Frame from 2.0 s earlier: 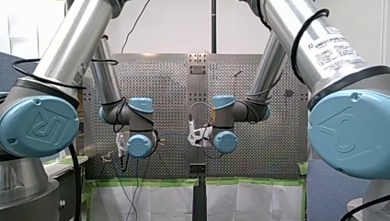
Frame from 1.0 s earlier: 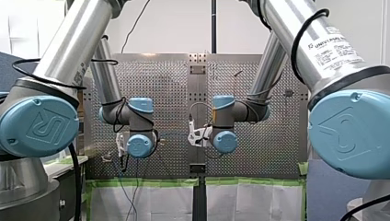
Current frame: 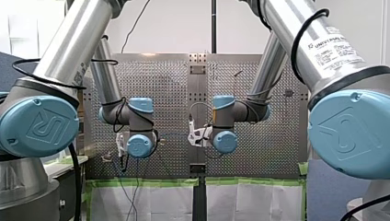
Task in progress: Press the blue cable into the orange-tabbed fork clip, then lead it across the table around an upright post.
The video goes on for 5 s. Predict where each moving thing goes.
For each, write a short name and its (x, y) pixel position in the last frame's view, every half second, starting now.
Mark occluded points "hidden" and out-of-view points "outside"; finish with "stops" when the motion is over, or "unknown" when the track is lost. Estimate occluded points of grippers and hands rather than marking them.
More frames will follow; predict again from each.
robot's left gripper: (153, 135) (153, 135) (153, 135) (153, 135) (153, 135) (153, 135) (155, 136) (154, 135) (159, 127) (158, 127) (144, 146)
robot's right gripper: (209, 130) (209, 130) (209, 130) (209, 130) (209, 130) (213, 151) (214, 152) (214, 152) (218, 138) (212, 131) (208, 131)

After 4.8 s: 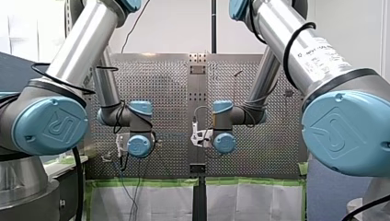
blue cable: (140, 174) (136, 175) (133, 176) (132, 178) (130, 178) stops
robot's left gripper: (151, 137) (138, 152) (141, 147) (144, 150) (141, 149) (140, 149) (137, 151) (138, 159) (137, 154) (139, 150) (138, 156)
robot's right gripper: (211, 133) (204, 134) (202, 142) (202, 144) (202, 148) (201, 147) (201, 147) (201, 146) (201, 145) (202, 146) (206, 146)

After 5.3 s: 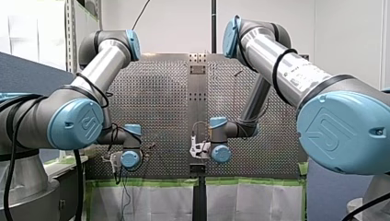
blue cable: (128, 178) (127, 176) (127, 176) (128, 176) (130, 175) (133, 175) (134, 175) stops
robot's left gripper: (140, 154) (137, 153) (138, 152) (137, 157) (138, 157) (140, 158) (142, 148) (146, 147) (145, 150) stops

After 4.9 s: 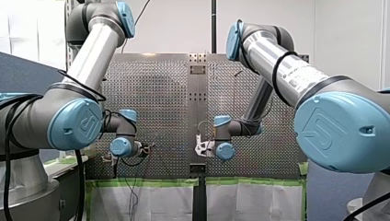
blue cable: (136, 175) (136, 175) (136, 174) (136, 174) (136, 173) (136, 173) (136, 173) (135, 172) (135, 171) (138, 169) (146, 163)
robot's left gripper: (145, 150) (150, 148) (156, 144) (157, 146) (160, 145) (162, 149) (162, 148) (161, 148) (161, 148) (164, 142) (169, 129)
robot's right gripper: (212, 145) (212, 145) (212, 145) (212, 145) (211, 146) (211, 146) (212, 146) (212, 146) (212, 146) (213, 144) (214, 130)

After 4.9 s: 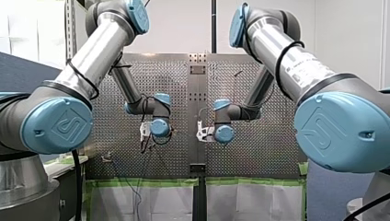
blue cable: (145, 165) (148, 158) (151, 151) (153, 146) (155, 142) (155, 139) (156, 136) (157, 134) (158, 133) (160, 132) (162, 130)
robot's left gripper: (168, 131) (172, 119) (173, 102) (175, 90) (177, 80) (177, 73) (179, 67) (182, 60) (189, 56) (193, 52) (204, 53)
robot's right gripper: (214, 133) (215, 117) (215, 98) (216, 82) (217, 74) (218, 70) (220, 58) (230, 57) (238, 54) (246, 53) (253, 54)

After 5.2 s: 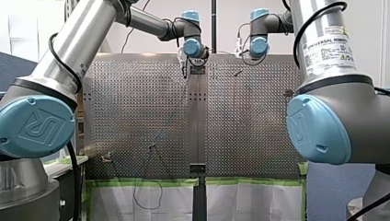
blue cable: (163, 129) (165, 129) (167, 127) (169, 127) (170, 126) (172, 126) (174, 124) (177, 122) (180, 120) (185, 116) (189, 114)
robot's left gripper: (206, 53) (210, 62) (213, 67) (213, 70) (214, 78) (215, 80) (215, 80) (214, 84) (209, 91) stops
robot's right gripper: (256, 54) (263, 55) (270, 58) (272, 64) (271, 71) (271, 87) (271, 99) (271, 118) (275, 129) (279, 143) (288, 157)

